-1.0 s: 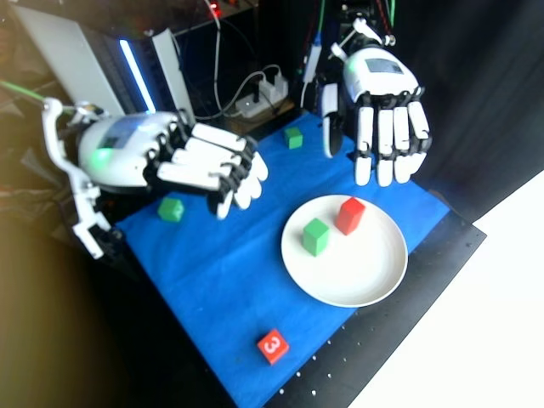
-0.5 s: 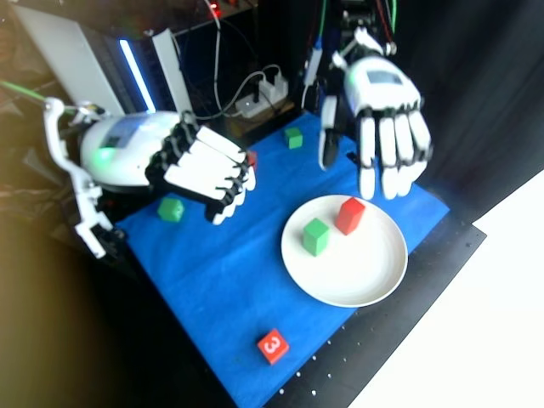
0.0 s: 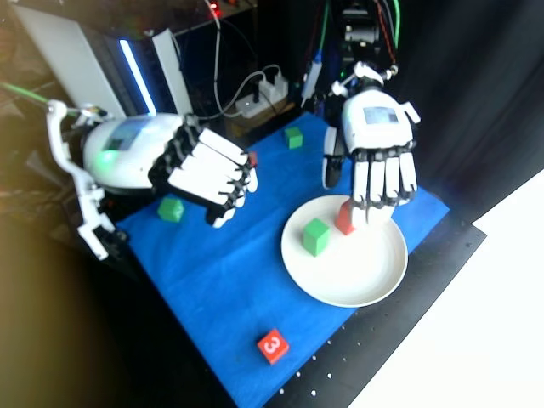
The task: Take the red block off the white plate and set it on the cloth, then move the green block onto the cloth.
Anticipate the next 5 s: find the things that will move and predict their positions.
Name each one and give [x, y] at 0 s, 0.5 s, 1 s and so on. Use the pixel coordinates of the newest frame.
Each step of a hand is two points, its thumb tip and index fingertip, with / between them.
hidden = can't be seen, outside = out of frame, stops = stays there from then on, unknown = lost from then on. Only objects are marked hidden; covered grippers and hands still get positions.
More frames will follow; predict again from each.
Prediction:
red rectangular block: [349, 216] [348, 216] [352, 200] [351, 177] [335, 137] [306, 132] [283, 159] [269, 180] [267, 184] hidden hidden
left robot hand: [224, 173]/[252, 188] [224, 173]/[252, 187] [224, 174]/[252, 188] [224, 174]/[252, 188] [226, 173]/[254, 187] [227, 173]/[255, 186] [226, 173]/[254, 187] [225, 173]/[253, 187] [235, 190]/[268, 203] [288, 201]/[330, 205] [313, 217]/[354, 218]
right robot hand: [327, 187]/[359, 224] [338, 199]/[354, 226] [344, 183]/[356, 206] [344, 159]/[353, 178] [326, 119]/[332, 129] [298, 110]/[305, 122] [277, 114]/[299, 135] [278, 113]/[308, 138] [308, 114]/[348, 131] [327, 116]/[370, 130] [332, 116]/[373, 130]

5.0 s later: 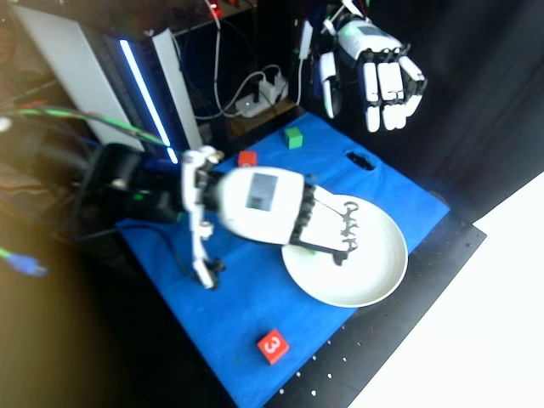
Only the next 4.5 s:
green rectangular block: [314, 235] hidden hidden hidden hidden hidden hidden hidden hidden [198, 225]
left robot hand: [313, 217]/[354, 218] [318, 226]/[355, 232] [312, 225]/[335, 235] [312, 221]/[331, 232] [306, 205]/[329, 217] [279, 191]/[305, 203] [238, 189]/[264, 202] [214, 185]/[242, 197] [215, 179]/[247, 189] [215, 175]/[250, 184]
right robot hand: [332, 116]/[373, 130] [333, 116]/[370, 128] [334, 116]/[369, 127] [336, 115]/[371, 128] [335, 115]/[370, 129] [333, 115]/[369, 129] [335, 112]/[373, 125] [337, 109]/[375, 122] stops

